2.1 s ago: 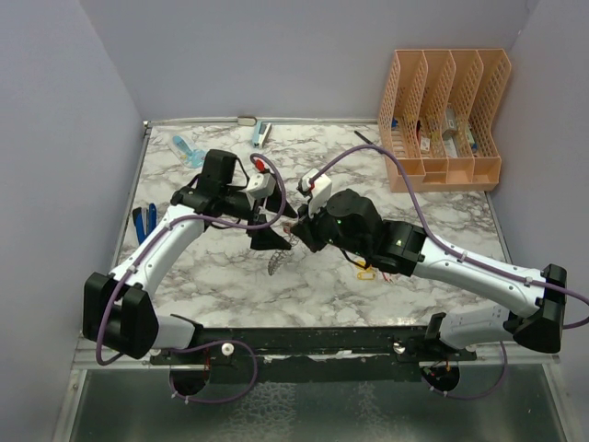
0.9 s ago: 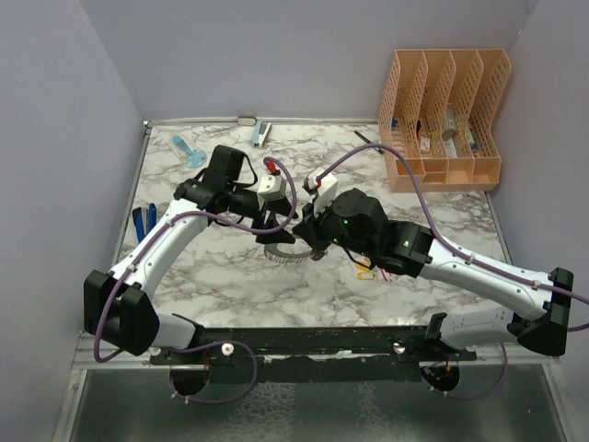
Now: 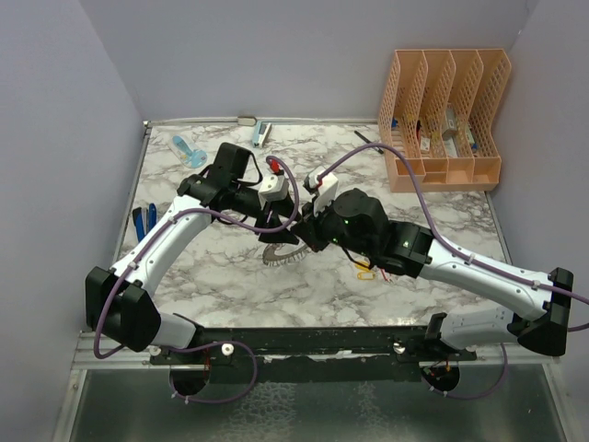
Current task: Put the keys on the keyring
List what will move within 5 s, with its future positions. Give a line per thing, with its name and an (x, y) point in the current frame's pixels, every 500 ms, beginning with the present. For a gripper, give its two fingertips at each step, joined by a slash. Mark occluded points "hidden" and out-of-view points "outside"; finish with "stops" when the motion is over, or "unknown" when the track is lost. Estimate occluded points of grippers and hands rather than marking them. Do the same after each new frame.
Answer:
large metal keyring with small loops: (287, 252) (297, 247) (294, 250) (300, 245) (302, 242) (298, 244) (295, 247) (293, 251) (294, 252) (299, 247) (299, 249)
robot's left gripper: (305, 222)/(300, 241) (304, 227)/(301, 239) (303, 233)/(302, 238) (305, 236)/(303, 241) (306, 233)/(302, 243) (306, 232)/(302, 242) (306, 233)/(303, 241) (306, 224)/(299, 244) (306, 222)/(301, 238) (306, 228)/(303, 237) (307, 228)/(305, 235)

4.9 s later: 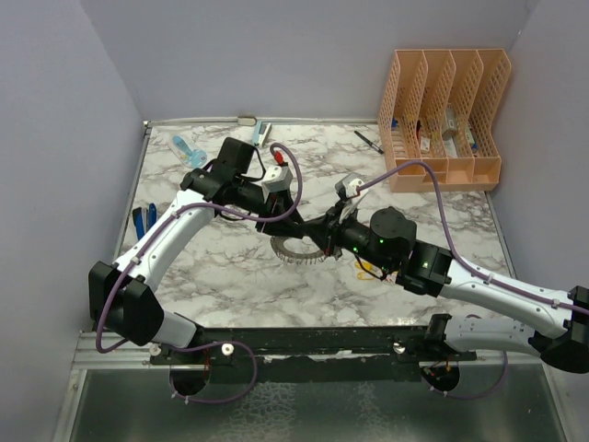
large metal keyring with small loops: (299, 249) (300, 249) (299, 250) (299, 259) (299, 259) (296, 252) (296, 257) (295, 265) (299, 257) stops

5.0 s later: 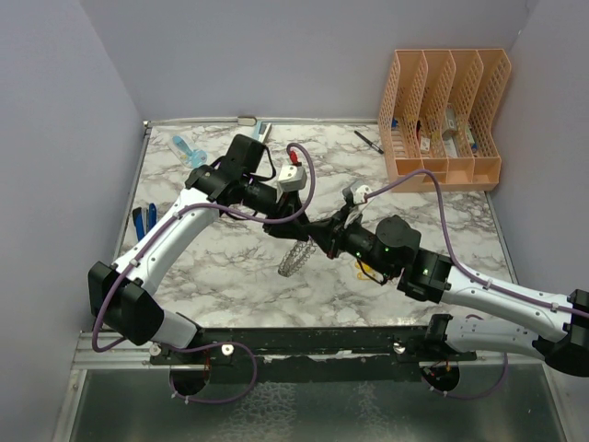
large metal keyring with small loops: (297, 257) (302, 252) (308, 233) (311, 234) (312, 237) (312, 242) (313, 248) (308, 243) (302, 234) stops
key with red tag: hidden (316, 237) hidden hidden (322, 235) (321, 238) (320, 243) (316, 237) (311, 228) stops
robot's left gripper: (312, 228)/(310, 239) (315, 224)/(313, 232) (318, 219)/(317, 225) (319, 219)/(319, 222) (318, 226)/(317, 228) (316, 229)/(315, 231) (315, 236)/(314, 238) (313, 240)/(312, 241) (306, 220)/(305, 221) (307, 215)/(306, 216) (304, 219)/(304, 220)
robot's right gripper: (303, 226)/(304, 225) (310, 221)/(311, 220) (314, 214)/(315, 213) (315, 212)/(316, 211) (315, 215)/(316, 215) (314, 219)/(315, 217) (323, 209)/(331, 205) (370, 215)/(377, 216) (379, 244)/(388, 244) (374, 255)/(380, 256) (374, 275)/(382, 279)

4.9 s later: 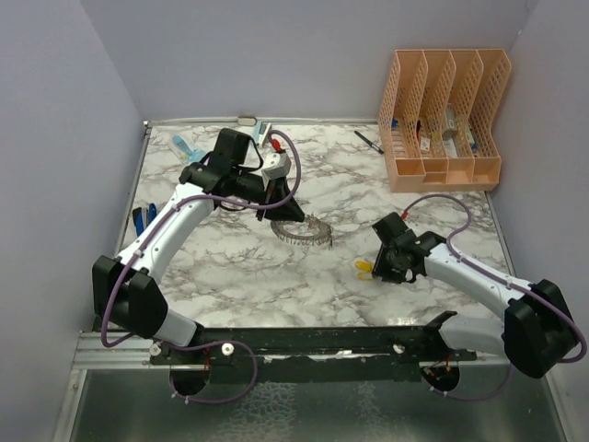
key with yellow tag: (366, 275) (366, 275) (366, 275) (366, 275) (368, 275) (374, 261) (352, 228) (331, 221) (314, 229) (314, 222) (317, 224)
robot's left gripper: (305, 217)/(305, 218) (298, 220)/(298, 221) (299, 218)/(298, 219) (299, 220)/(298, 221) (299, 220)/(298, 222) (300, 216)/(300, 217) (305, 205)/(304, 206) (308, 209)/(308, 210) stops
robot's right gripper: (375, 274)/(383, 277) (370, 270)/(378, 275) (374, 271)/(381, 276) (378, 272)/(383, 276) (379, 271)/(380, 272) (382, 258)/(383, 258) (357, 208)/(357, 208) (336, 205)/(336, 205) (313, 219)/(314, 219) (316, 208)/(316, 208) (316, 210)/(317, 209)

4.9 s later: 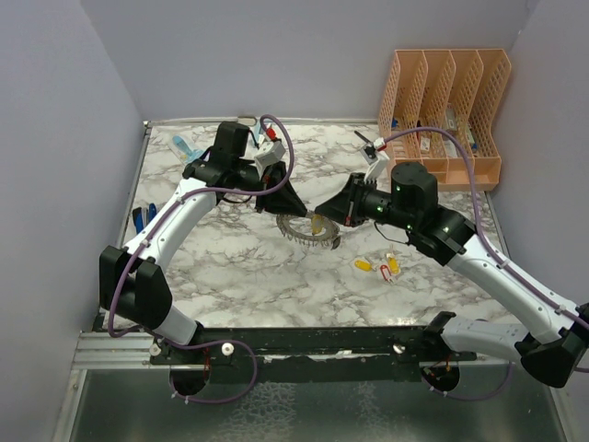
large metal keyring with small loops: (307, 228) (307, 229) (306, 230) (305, 231) (307, 234) (308, 234) (312, 231) (317, 227) (319, 226) stops
robot's left gripper: (308, 211)/(307, 213) (308, 213)/(307, 214) (308, 214)/(307, 215) (308, 214)/(307, 215) (309, 220)/(309, 222) (310, 224)/(309, 225) (311, 222)/(311, 224) (315, 215)/(314, 216) (318, 209)/(317, 210) (317, 214)/(317, 216) (317, 216)/(316, 217)
robot's right gripper: (316, 210)/(317, 209) (314, 210)/(315, 210) (311, 213)/(312, 212) (313, 215)/(313, 215) (313, 217)/(314, 217) (308, 218)/(309, 218) (303, 216)/(305, 217) (292, 210)/(300, 212) (293, 204)/(304, 206) (285, 209)/(305, 212) (276, 216)/(303, 220)

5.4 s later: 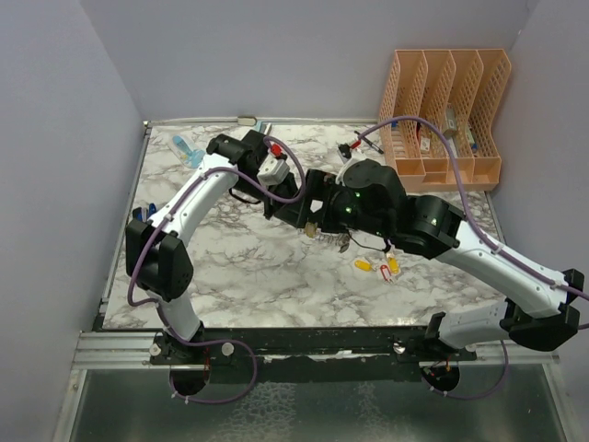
large metal keyring with small loops: (322, 232) (319, 246) (319, 244) (317, 241) (316, 240) (316, 235) (315, 235) (315, 236) (311, 233) (304, 228) (303, 222)
key with yellow tag: (311, 229) (317, 246) (318, 245) (320, 246) (319, 243) (316, 238) (316, 237) (316, 237) (313, 236) (307, 232) hidden
key with red tag: hidden (327, 242) (327, 240) (326, 236) (325, 235) (323, 231) (323, 231) (323, 231) (320, 229) (314, 224) hidden
robot's left gripper: (316, 220)/(316, 221) (317, 234)/(317, 236) (318, 233)/(317, 235) (317, 227)/(317, 229) (317, 227)/(316, 228) (318, 222)/(317, 223) (318, 222)/(317, 223) (317, 222)/(316, 224) (314, 221)/(314, 222) (306, 213)/(305, 214) (306, 202)/(306, 203)
robot's right gripper: (277, 214)/(307, 219) (276, 206)/(305, 209) (346, 227)/(353, 226) (330, 242)/(334, 241) (325, 242)/(328, 242) (318, 264)/(331, 260) (314, 257)/(323, 251) (342, 234)/(347, 230) (325, 249)/(334, 241) (295, 269)/(306, 256) (296, 180)/(342, 137)

